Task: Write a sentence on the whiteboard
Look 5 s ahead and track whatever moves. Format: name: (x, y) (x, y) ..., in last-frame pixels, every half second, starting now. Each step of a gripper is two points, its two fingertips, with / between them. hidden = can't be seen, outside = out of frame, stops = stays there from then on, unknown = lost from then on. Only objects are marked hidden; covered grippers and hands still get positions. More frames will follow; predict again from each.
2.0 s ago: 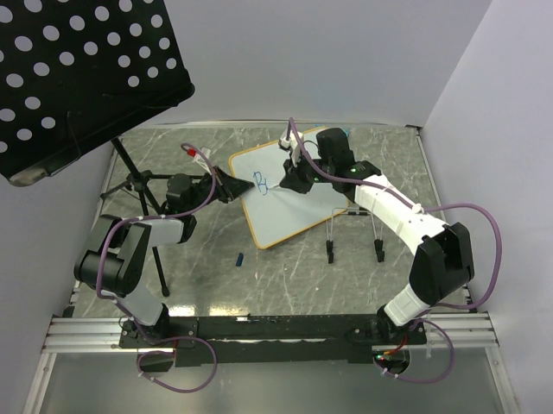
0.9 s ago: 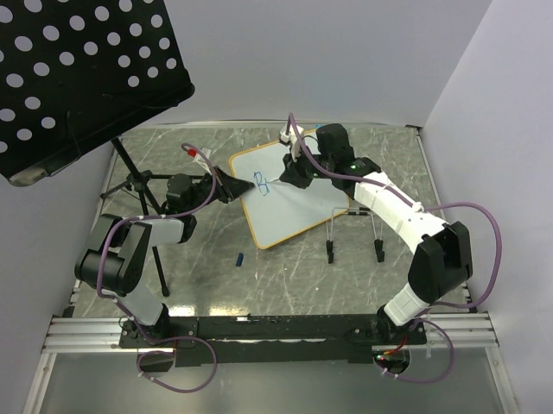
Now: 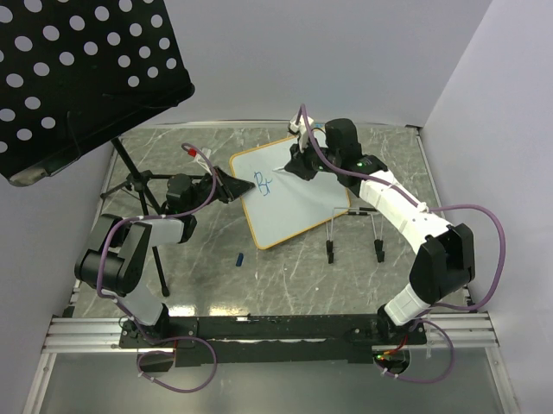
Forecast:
white marker pen: (289, 167) (289, 167) (288, 172) (288, 175) (291, 173) (291, 175) (291, 181) (293, 179) (296, 175) (297, 171) (298, 167)
robot's right gripper: (286, 167)/(288, 165) (286, 167)/(288, 165) (286, 172)/(287, 170) (286, 174)/(287, 172) (288, 172)/(289, 171) (289, 173)/(291, 171) (289, 180)/(290, 178) (290, 183)/(291, 181) (294, 174)/(295, 173) (295, 169)/(297, 168) (297, 167)/(298, 165)

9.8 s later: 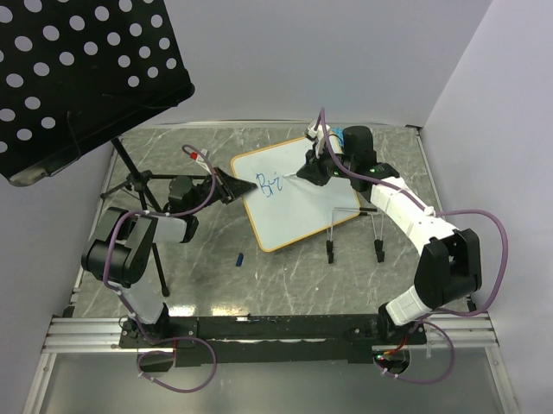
white marker pen: (299, 173) (298, 177) (299, 179) (300, 178) (301, 176) (301, 173) (304, 184) (301, 192) (297, 175) (302, 164) (303, 165)
robot's right gripper: (297, 173)/(299, 171) (296, 176)/(298, 175) (297, 179)/(299, 177) (299, 178)/(300, 176) (299, 171)/(301, 169) (299, 171)/(300, 169) (302, 184)/(303, 182) (298, 195)/(299, 193) (295, 171)/(297, 169) (301, 164)/(303, 162) (301, 164)/(303, 162)

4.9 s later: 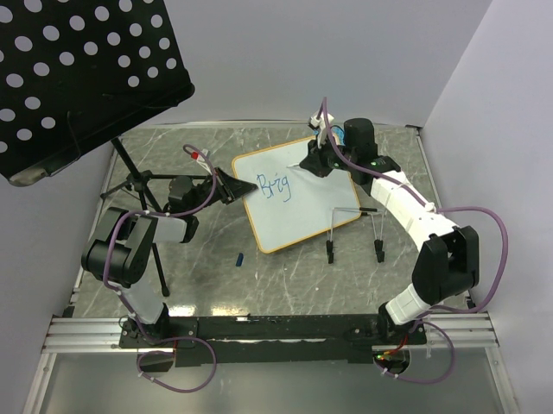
white marker pen: (302, 164) (303, 169) (304, 176) (305, 176) (304, 172) (306, 170) (307, 171) (308, 179) (311, 169) stops
robot's right gripper: (301, 164)/(303, 162) (301, 167)/(303, 165) (303, 177)/(305, 175) (303, 178)/(305, 177) (302, 170)/(304, 168) (304, 169)/(306, 168) (305, 170)/(306, 168) (306, 178)/(307, 177) (310, 169)/(312, 167) stops

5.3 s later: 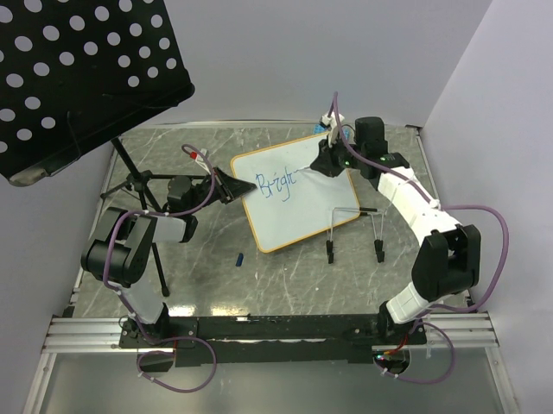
white marker pen: (313, 166) (313, 165) (312, 164) (313, 168) (314, 174) (316, 174) (319, 163) (323, 163) (327, 163) (329, 161) (328, 159)
robot's right gripper: (312, 165)/(313, 164) (312, 162)/(314, 161) (310, 164)/(312, 163) (310, 166)/(311, 165) (311, 176)/(313, 174) (313, 175)/(315, 174) (318, 161)/(319, 160) (320, 163)/(322, 161) (328, 163)/(330, 161) (329, 161)/(330, 159) (328, 158)/(330, 156)

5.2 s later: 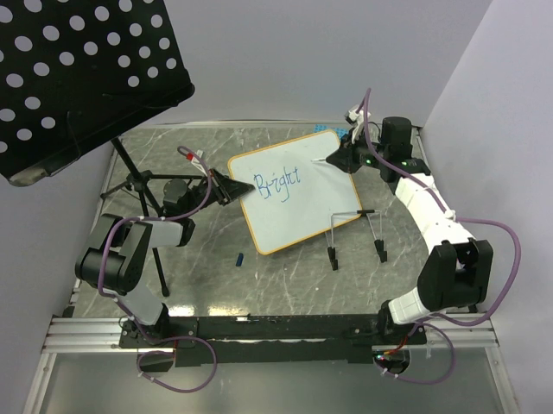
robot's right gripper: (328, 158)/(329, 157) (328, 152)/(330, 150) (327, 151)/(328, 149) (323, 153)/(325, 151) (323, 155)/(324, 153) (323, 168)/(325, 167) (323, 167)/(325, 165) (322, 160)/(323, 158) (318, 162)/(320, 160) (318, 169)/(320, 167) (320, 167)/(321, 166)

